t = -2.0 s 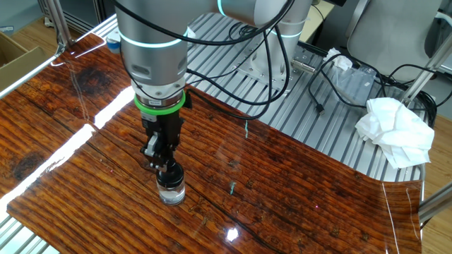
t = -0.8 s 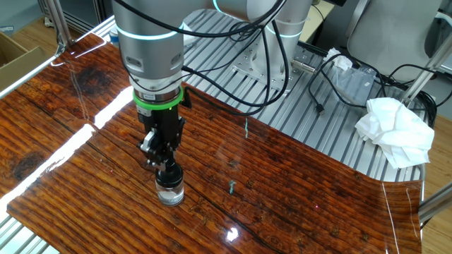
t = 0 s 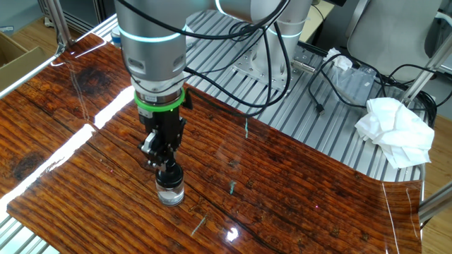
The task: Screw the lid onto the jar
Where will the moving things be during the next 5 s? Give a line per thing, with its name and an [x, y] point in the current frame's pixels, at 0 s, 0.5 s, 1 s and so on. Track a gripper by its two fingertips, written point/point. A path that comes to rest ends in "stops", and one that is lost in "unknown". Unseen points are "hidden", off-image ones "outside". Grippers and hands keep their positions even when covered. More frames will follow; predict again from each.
black two-finger gripper: [162, 171]/[168, 165] [162, 173]/[168, 167] [162, 173]/[168, 167] [161, 173]/[168, 167] [161, 173]/[168, 167] [158, 174]/[168, 166] [155, 175]/[170, 164] [152, 177]/[171, 162] [149, 182]/[171, 162] stops

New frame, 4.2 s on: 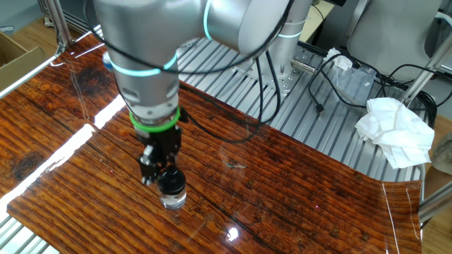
black two-finger gripper: [148, 185]/[170, 162] [147, 182]/[166, 160] [146, 178]/[163, 157] [149, 176]/[160, 154] [165, 176]/[164, 154] [178, 175]/[169, 154] [186, 173]/[170, 157] [189, 175]/[170, 159] [186, 177]/[168, 162] stops

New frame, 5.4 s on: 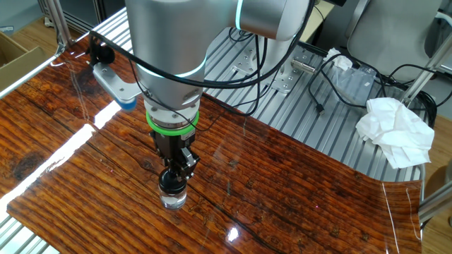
black two-finger gripper: [184, 180]/[167, 164] [180, 178]/[171, 169] [178, 178]/[172, 171] [178, 178]/[173, 171] [178, 179]/[173, 171] [176, 179]/[173, 171] [176, 179]/[173, 171] [175, 179]/[173, 171] [175, 179]/[173, 172] [179, 180]/[175, 173] [182, 181]/[177, 174]

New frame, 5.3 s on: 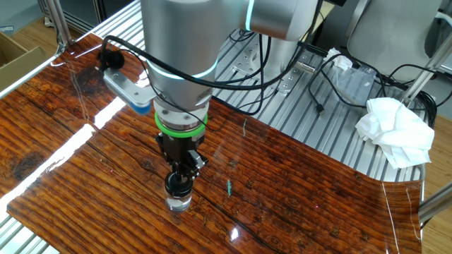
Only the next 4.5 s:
black two-finger gripper: [184, 181]/[178, 175] [186, 181]/[179, 175] [189, 182]/[178, 173] [195, 185]/[174, 169] [197, 184]/[171, 167] [198, 182]/[170, 164] stops

